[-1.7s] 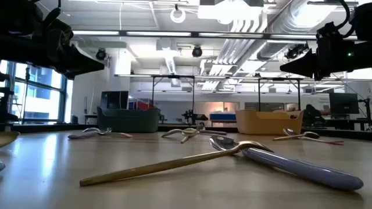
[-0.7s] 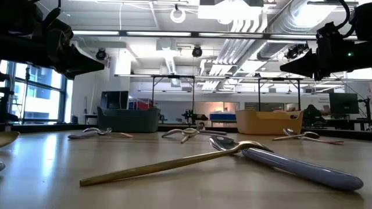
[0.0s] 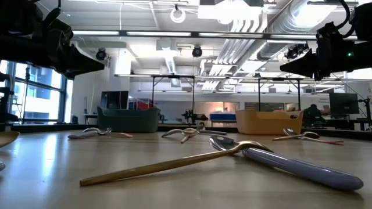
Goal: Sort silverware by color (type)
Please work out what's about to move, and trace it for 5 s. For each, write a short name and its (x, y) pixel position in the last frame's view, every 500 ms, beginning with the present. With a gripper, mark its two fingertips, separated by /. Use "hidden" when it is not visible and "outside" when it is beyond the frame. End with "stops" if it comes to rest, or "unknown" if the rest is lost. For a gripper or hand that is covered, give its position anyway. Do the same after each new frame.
pink-handled spoon: (188, 133) (188, 133) (188, 133) (188, 133) (188, 133) (188, 133) (188, 133) (188, 133) (189, 133) (190, 132) (183, 119)
robot's left gripper: (104, 67)/(104, 67) (104, 67)/(104, 67) (104, 67)/(104, 67) (104, 66)/(104, 66) (104, 72)/(104, 72) (103, 78)/(103, 78) (102, 74)/(102, 74) (105, 78)/(105, 78) (107, 78)/(107, 78) stops
robot's right gripper: (281, 69)/(281, 69) (281, 69)/(281, 69) (281, 69)/(281, 69) (282, 54)/(282, 54) (288, 13)/(288, 13) (247, 18)/(247, 18) (212, 37)/(213, 40) (198, 94)/(202, 98) (195, 131)/(198, 131) (197, 138)/(198, 138) (196, 100)/(196, 100)

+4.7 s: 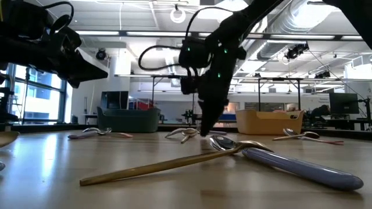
pink-handled spoon: (191, 132) (179, 110) (166, 88) (168, 74) (218, 57) (314, 33) hidden hidden hidden hidden hidden
robot's left gripper: (108, 75)/(108, 75) (109, 73)/(109, 73) (110, 71)/(110, 71) (109, 72)/(109, 72) (111, 66)/(111, 66) (111, 62)/(111, 62) (111, 62)/(111, 62) (111, 63)/(111, 63) (111, 64)/(111, 64) (111, 62)/(111, 62) (113, 58)/(113, 58)
robot's right gripper: (202, 134)/(202, 134) (181, 78)/(181, 78) (156, 81)/(156, 81) (172, 79)/(172, 79) (219, 65)/(219, 65) (332, 12)/(332, 12) outside outside outside outside (351, 75)/(350, 75)

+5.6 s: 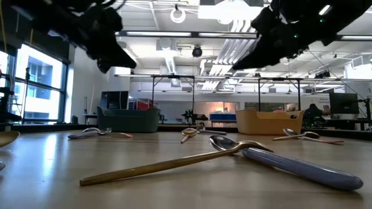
lavender-handled spoon: (2, 167) (2, 167) (2, 167) (6, 164) (22, 129) (45, 118) (69, 136) (74, 139) (78, 138) (98, 127) (117, 116)
robot's left gripper: (136, 67)/(136, 67) (82, 55)/(82, 55) outside outside outside (95, 64)/(94, 64) (92, 97)/(87, 93) (80, 145)/(70, 147) (80, 141)/(79, 142) (111, 85)/(111, 85) (134, 88)/(134, 88)
robot's right gripper: (232, 67)/(232, 67) (225, 52)/(225, 52) stops

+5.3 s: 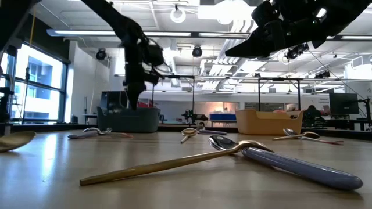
gold spoon: (299, 136) (299, 136) (299, 136) (299, 136) (299, 136) (299, 136) (299, 136) (299, 136) (299, 135) (290, 127) (278, 118)
pink-handled spoon: (310, 138) (310, 138) (310, 138) (310, 138) (310, 138) (310, 138) (310, 138) (311, 138) (314, 139) (320, 139) (320, 139)
robot's left gripper: (134, 109)/(134, 109) (130, 124)/(130, 124) (133, 122)/(134, 123) (145, 99)/(146, 99) (148, 78)/(148, 78) (144, 60)/(144, 60) (142, 59)/(142, 59) (142, 59)/(142, 59) (146, 49)/(146, 49) stops
robot's right gripper: (225, 54)/(225, 54) (225, 54)/(225, 54) (225, 54)/(225, 54) (225, 58)/(225, 58) (226, 53)/(225, 53) (278, 91)/(274, 91) (298, 133)/(290, 131) (296, 142)/(289, 140) (295, 143)/(293, 142) (279, 125)/(278, 125) (259, 97)/(259, 97)

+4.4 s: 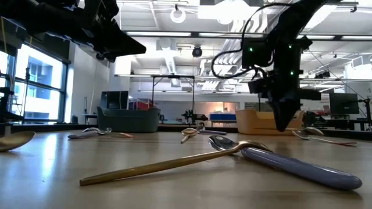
gold spoon: (293, 129) (281, 121) (269, 112) hidden hidden hidden hidden hidden hidden hidden hidden
pink-handled spoon: (107, 133) (107, 133) (107, 133) (107, 133) (107, 133) (107, 133) (107, 133) (106, 133) (105, 133) (115, 122) (150, 91)
robot's left gripper: (146, 50)/(146, 49) (146, 50)/(146, 50) (147, 47)/(147, 47) (146, 48)/(146, 48) (145, 53)/(145, 53) (142, 64)/(142, 63) (106, 96)/(105, 96) (113, 126)/(108, 128) (108, 135)/(105, 136) (115, 126)/(115, 126) (143, 98)/(143, 98)
robot's right gripper: (281, 131)/(281, 131) (263, 100)/(263, 99) (262, 110)/(262, 110) (268, 124)/(267, 124) (265, 111)/(265, 110) (252, 79)/(252, 79) (251, 39)/(251, 39) (248, 33)/(248, 33) (248, 32)/(248, 32) (248, 32)/(248, 32) (244, 41)/(244, 41)

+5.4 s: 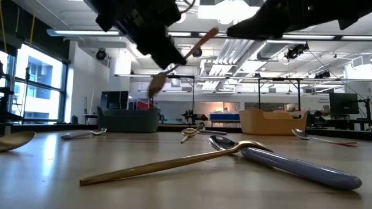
pink-handled spoon: (180, 63) (198, 35) (198, 28) (197, 26) (220, 24) (314, 8) (331, 2) hidden hidden hidden hidden
robot's left gripper: (187, 61)/(187, 61) (202, 32)/(202, 32) (202, 19)/(202, 19) (202, 16)/(202, 16) (198, 19)/(200, 13) (190, 31)/(192, 27) (190, 31)/(192, 27) (190, 35)/(192, 31) stops
robot's right gripper: (227, 31)/(226, 33) (214, 37)/(215, 46) (195, 25)/(199, 33) (191, 27)/(191, 27) (216, 24)/(216, 24) (286, 9)/(286, 9) outside outside outside outside outside

